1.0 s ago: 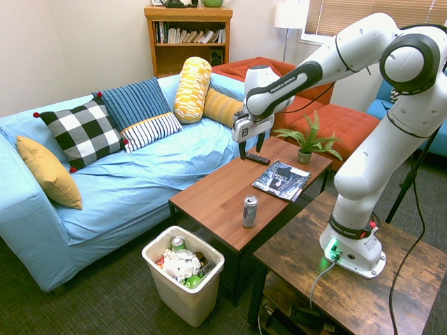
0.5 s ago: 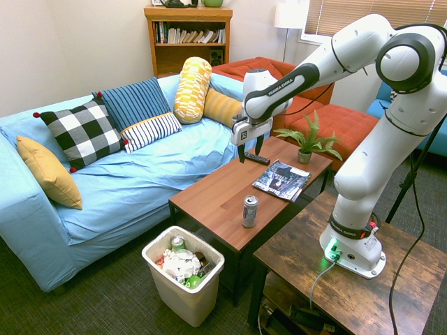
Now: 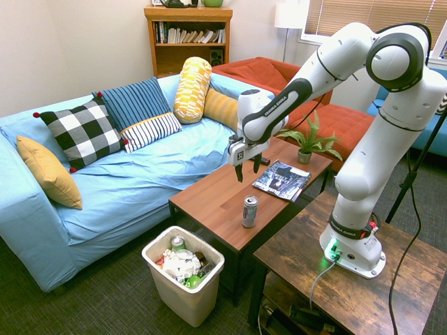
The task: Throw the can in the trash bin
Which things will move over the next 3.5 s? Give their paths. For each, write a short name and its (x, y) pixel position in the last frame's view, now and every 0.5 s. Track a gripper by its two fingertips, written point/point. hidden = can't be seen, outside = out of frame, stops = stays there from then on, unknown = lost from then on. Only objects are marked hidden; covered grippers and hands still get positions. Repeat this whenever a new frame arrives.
silver drink can: (249, 211) (249, 211) (249, 211) (249, 211) (249, 211) (240, 205) (211, 202) (191, 206)
robot gripper: (240, 181)/(256, 172) (243, 196)/(258, 186) (244, 209)/(259, 199) (243, 212)/(258, 203) (244, 212)/(257, 203) (236, 205)/(247, 197) (207, 202)/(219, 193) (188, 206)/(200, 196)

